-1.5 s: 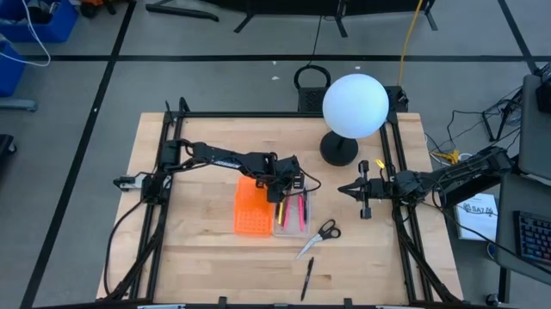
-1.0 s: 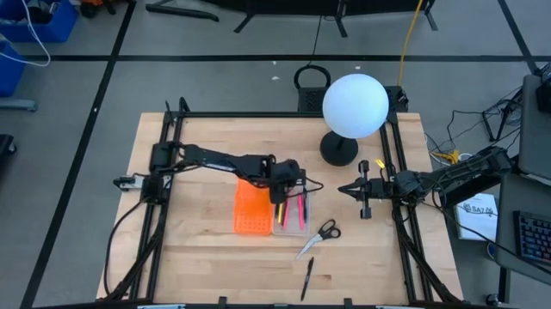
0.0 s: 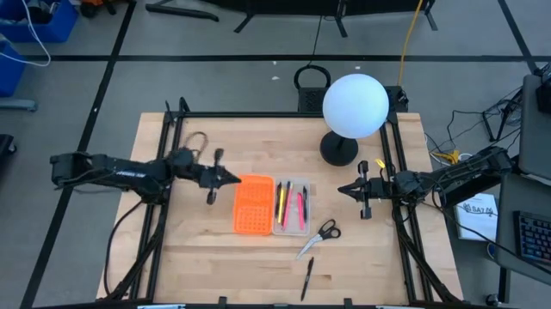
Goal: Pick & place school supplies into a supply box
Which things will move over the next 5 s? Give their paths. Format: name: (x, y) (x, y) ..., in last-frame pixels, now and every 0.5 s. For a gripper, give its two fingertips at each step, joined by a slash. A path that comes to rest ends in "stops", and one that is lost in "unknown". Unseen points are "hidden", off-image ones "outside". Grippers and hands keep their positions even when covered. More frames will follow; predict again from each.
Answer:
robot's left gripper: (242, 183)/(242, 183) (236, 182)/(236, 182) (237, 173)/(237, 174) (227, 182)/(227, 182) (213, 176)/(213, 176) (213, 176)/(213, 178) (214, 179)/(214, 179) stops
robot's right gripper: (337, 188)/(337, 188) (337, 188)/(337, 188) (337, 187)/(337, 187) (339, 186)/(339, 186) (338, 191)/(338, 191) (313, 217)/(313, 217) (276, 286)/(276, 286) (287, 275)/(287, 275) (296, 280)/(307, 280) (309, 277)/(318, 278) (324, 280)/(331, 279)

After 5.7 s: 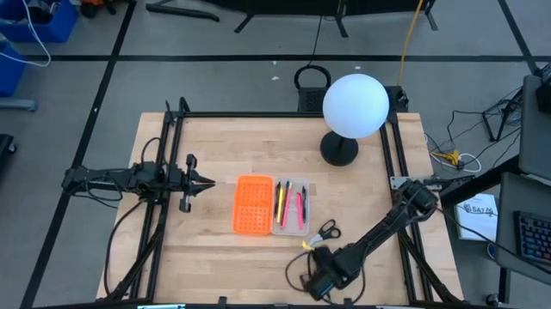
robot's left gripper: (215, 183)/(215, 185) (216, 183)/(215, 186) (216, 184)/(216, 186) (216, 184)/(216, 186) (216, 184)/(216, 186) (216, 184)/(216, 186) (214, 178)/(214, 180) (211, 172)/(211, 175) (208, 151)/(209, 153) (239, 163)/(240, 165) (280, 184)/(280, 184)
robot's right gripper: (320, 274)/(321, 274) (298, 223)/(299, 222) (290, 200)/(291, 200) (289, 202)/(290, 202) (290, 203)/(294, 203) (287, 197)/(291, 195) (294, 182)/(294, 182) (321, 169)/(321, 169) (332, 174)/(332, 174) (338, 192)/(338, 192) (349, 187)/(349, 187)

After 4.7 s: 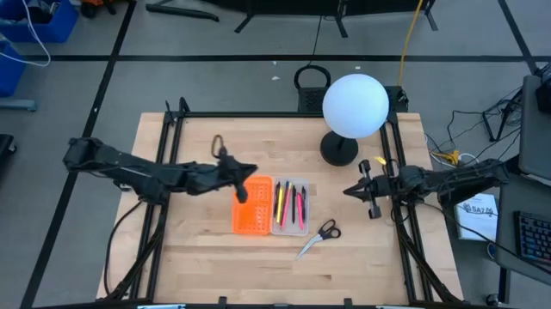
robot's left gripper: (257, 165)/(258, 167) (301, 201)/(301, 202) (327, 211)/(330, 218) (327, 214)/(331, 226) (293, 194)/(293, 195) (244, 196)/(244, 196) (225, 191)/(225, 191) (223, 183)/(223, 184) (223, 181)/(223, 183) stops
robot's right gripper: (343, 191)/(343, 191) (350, 186)/(350, 186) (351, 185)/(351, 185) (351, 185)/(351, 185) (347, 189)/(347, 189) (343, 190)/(343, 190) (338, 190)/(338, 190) (330, 191)/(330, 191) (334, 219)/(334, 218) (337, 235)/(332, 226) (334, 232)/(328, 224)

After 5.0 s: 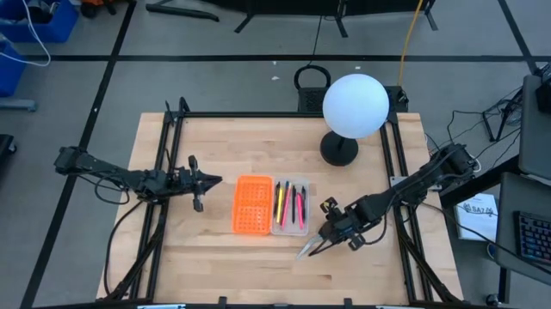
black-handled scissors: (321, 236) (322, 236) (322, 236) (323, 236) (319, 221) (310, 206) (296, 203) (292, 203) stops
robot's right gripper: (334, 232)/(328, 224) (330, 234)/(325, 227) (334, 235)/(330, 230) (334, 230)/(332, 228) (343, 210)/(342, 210) (314, 189)/(313, 189) (297, 189)/(296, 189) (298, 189)/(297, 189) (298, 190)/(295, 190) (294, 181)/(290, 179) (301, 181)/(301, 181)

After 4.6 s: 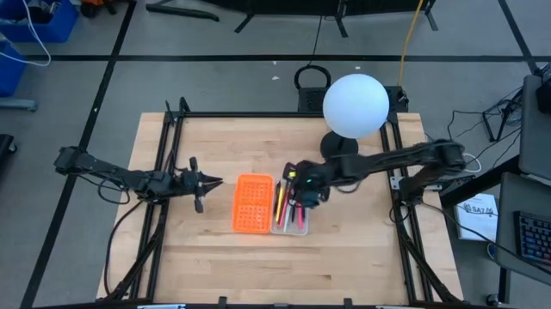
robot's left gripper: (223, 180)/(223, 182) (222, 178)/(223, 180) (222, 177)/(223, 180) (217, 182)/(217, 183) (219, 177)/(219, 177) (222, 172)/(222, 172) (213, 172)/(213, 172) (216, 182)/(216, 182) (218, 184)/(218, 184) (218, 180)/(218, 182) (218, 179)/(218, 182)
robot's right gripper: (292, 186)/(289, 184) (306, 176)/(306, 176) (330, 174)/(330, 174) (340, 182)/(340, 182) (348, 183)/(348, 183) (351, 184)/(351, 184) (348, 183)/(348, 183) stops

